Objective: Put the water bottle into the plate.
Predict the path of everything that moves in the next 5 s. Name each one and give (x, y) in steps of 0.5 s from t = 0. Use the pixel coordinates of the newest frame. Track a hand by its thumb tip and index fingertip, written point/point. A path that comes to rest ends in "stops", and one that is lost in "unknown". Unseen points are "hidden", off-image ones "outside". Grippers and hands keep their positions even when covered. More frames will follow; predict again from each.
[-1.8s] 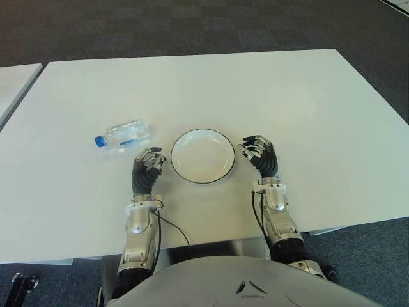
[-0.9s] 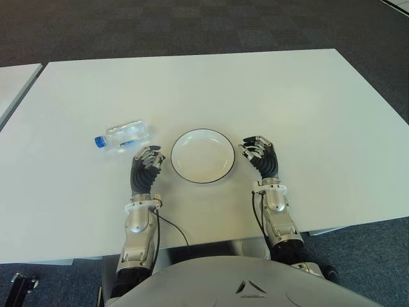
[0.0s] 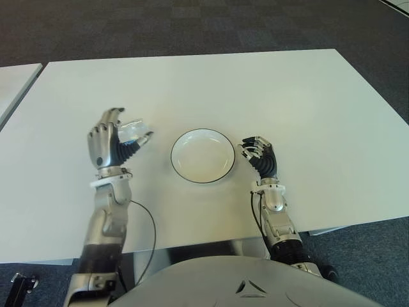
clear water bottle with blue cap: (123, 134) (123, 134) (123, 134) (124, 138) (124, 142) (127, 146) stops
left robot hand: (152, 132)/(123, 109) (142, 122)/(106, 101) (130, 111)/(95, 96) (134, 117)/(103, 102) (139, 123)/(111, 109) (143, 126)/(121, 111) (142, 125)/(124, 107) (130, 120)/(114, 95) (116, 111)/(99, 77) (108, 108)/(93, 69) (117, 128)/(109, 91)

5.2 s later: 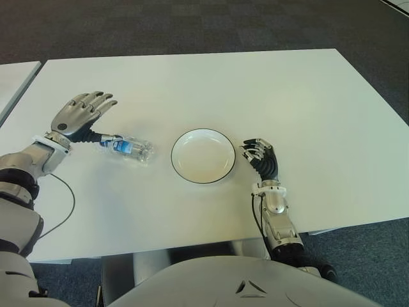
clear water bottle with blue cap: (128, 147) (128, 147) (128, 147) (128, 151) (135, 143) (142, 139) (144, 138) (144, 138) (142, 136) (141, 135) (146, 131)
left robot hand: (122, 138)/(117, 102) (116, 152)/(123, 118) (126, 164)/(130, 132) (130, 167)/(135, 134) (139, 157)/(142, 127) (146, 154)/(150, 125) (146, 153)/(151, 125) (146, 153)/(143, 127) (147, 152)/(141, 127) (147, 152)/(141, 126) (153, 146)/(143, 123)

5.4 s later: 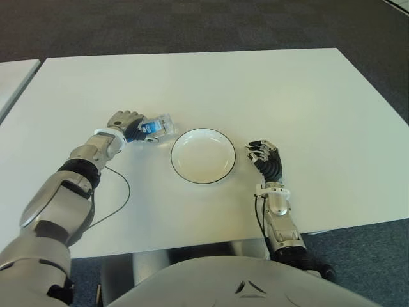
clear water bottle with blue cap: (150, 127) (154, 114) (160, 106) (179, 112) (197, 137) (207, 156) (207, 153) stops
left robot hand: (158, 140)/(146, 120) (164, 130)/(150, 106) (170, 123)/(153, 96) (187, 129)/(174, 98) (199, 153)/(194, 122) (205, 171)/(206, 141) (205, 169)/(207, 139) (204, 166)/(208, 137) (203, 166)/(216, 135) (205, 167)/(218, 135) (208, 169)/(220, 136)

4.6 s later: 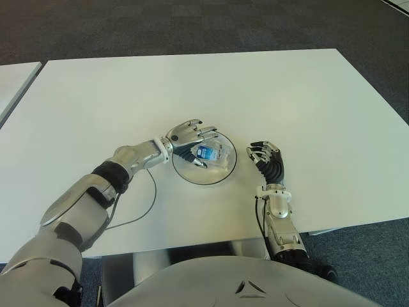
clear water bottle with blue cap: (208, 151) (208, 152) (207, 157) (207, 161) stops
left robot hand: (206, 167)/(218, 135) (208, 169)/(220, 137) (208, 176)/(222, 143) (207, 182)/(223, 147) (208, 184)/(224, 147) (206, 154)/(215, 113) (177, 79)/(175, 49) (122, 53)/(122, 40) (109, 78)/(109, 69) (130, 105)/(126, 97) (151, 131)/(143, 125)

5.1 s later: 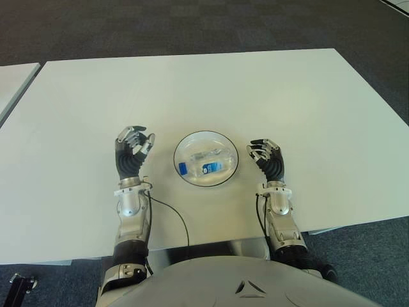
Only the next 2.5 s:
left robot hand: (153, 134)/(146, 129) (161, 145)/(153, 141) (166, 152)/(159, 148) (169, 152)/(161, 149) stops

